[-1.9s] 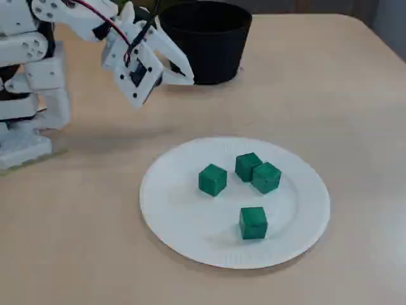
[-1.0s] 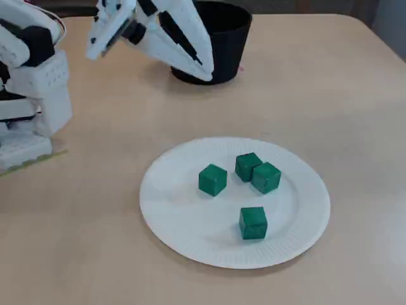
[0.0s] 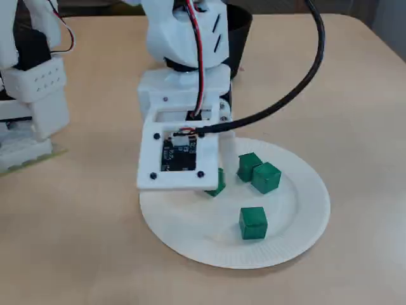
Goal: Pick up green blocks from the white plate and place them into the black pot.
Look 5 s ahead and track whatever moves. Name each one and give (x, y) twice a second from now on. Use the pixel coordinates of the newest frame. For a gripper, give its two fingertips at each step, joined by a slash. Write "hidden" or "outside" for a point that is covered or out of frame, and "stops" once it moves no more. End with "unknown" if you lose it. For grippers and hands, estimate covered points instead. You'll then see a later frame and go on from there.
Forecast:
green block: (253, 223) (253, 223) hidden hidden (318, 56) hidden hidden hidden hidden hidden hidden
white robot gripper: (185, 168)/(232, 173) (219, 202)/(277, 201) (233, 225)/(287, 217) (246, 233)/(277, 225) (306, 69)/(338, 56) outside outside (203, 15)/(219, 0) (210, 42)/(214, 37) (187, 105)/(197, 102) (175, 137)/(213, 144)

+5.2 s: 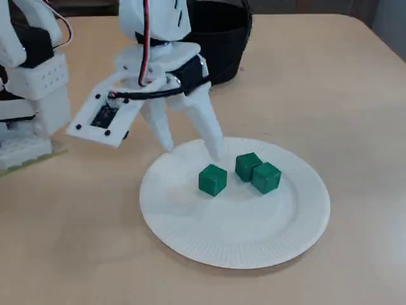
white robot gripper: (170, 150)/(219, 160) (180, 168)/(228, 182) (197, 179)/(223, 189) outside outside outside outside (214, 88)/(217, 82) (225, 131)/(234, 125) (236, 150)/(249, 141) (240, 164)/(258, 149)

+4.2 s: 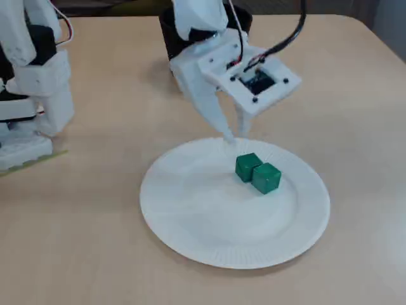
green block: (249, 167) (250, 165) (252, 163) (254, 162) hidden hidden (203, 25) hidden hidden hidden hidden
white robot gripper: (233, 142)/(244, 135) (237, 156)/(253, 144) (242, 169)/(261, 153) (246, 180)/(268, 159) outside outside (213, 22)/(219, 8) (240, 54)/(244, 47) (248, 92)/(261, 91) (244, 134)/(271, 140) (239, 175)/(281, 189)

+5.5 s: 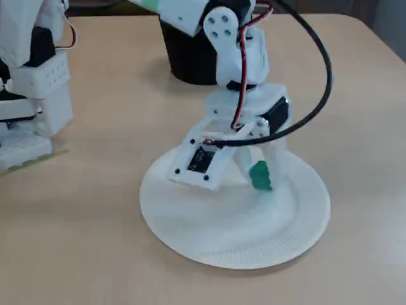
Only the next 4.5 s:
green block: (262, 175) (336, 1) hidden hidden (197, 24) hidden hidden hidden hidden hidden
white robot gripper: (251, 182)/(277, 190) (338, 9)/(339, 0) (248, 7)/(256, 0) (195, 7)/(208, 0) (195, 10)/(211, 0) outside (188, 53)/(188, 47) (177, 108)/(179, 102) stops

